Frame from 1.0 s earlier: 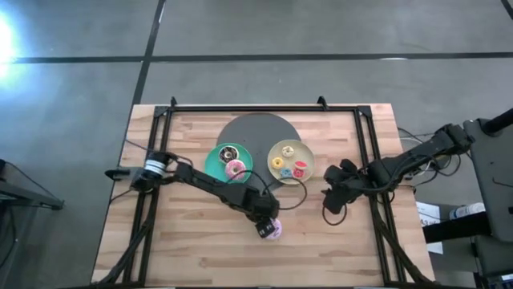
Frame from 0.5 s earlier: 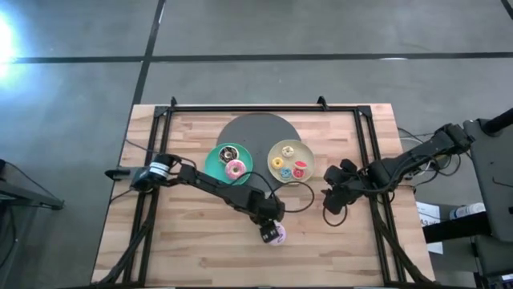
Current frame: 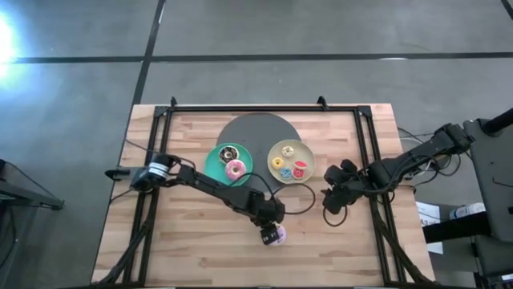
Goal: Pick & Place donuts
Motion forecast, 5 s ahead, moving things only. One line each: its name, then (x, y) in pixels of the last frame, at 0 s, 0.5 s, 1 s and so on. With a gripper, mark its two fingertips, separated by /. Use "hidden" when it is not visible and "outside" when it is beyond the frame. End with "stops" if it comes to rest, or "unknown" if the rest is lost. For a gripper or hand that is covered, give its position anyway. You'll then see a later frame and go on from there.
purple frosted donut: (277, 235) (276, 232) (264, 215) (233, 178) (220, 164) stops
robot's left gripper: (270, 222)/(274, 231) (271, 223)/(274, 229) (254, 203)/(254, 203) (219, 169)/(219, 169) (210, 160)/(216, 165) (204, 144)/(211, 151) (207, 154)/(209, 161) (209, 161)/(208, 169) (208, 161)/(209, 170) (207, 162)/(208, 170) (202, 155)/(202, 164)
robot's right gripper: (322, 191)/(326, 182) (322, 191)/(326, 182) (321, 189)/(326, 181) (303, 189)/(307, 181) (288, 189)/(293, 181) (317, 161)/(321, 154) (332, 151)/(334, 143) (328, 164)/(328, 156) (326, 171)/(326, 162) (325, 171)/(325, 161) (325, 166)/(326, 157)

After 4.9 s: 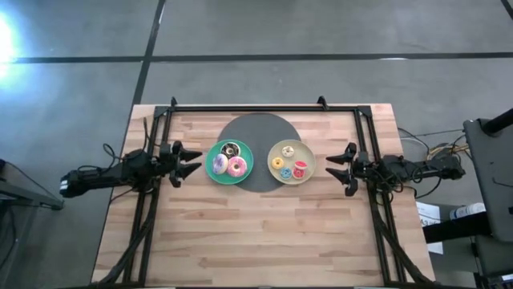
robot's right gripper: (326, 169)/(326, 160) (325, 158)/(327, 150) (324, 159)/(326, 151) (325, 162)/(326, 152) (324, 169)/(325, 158) stops

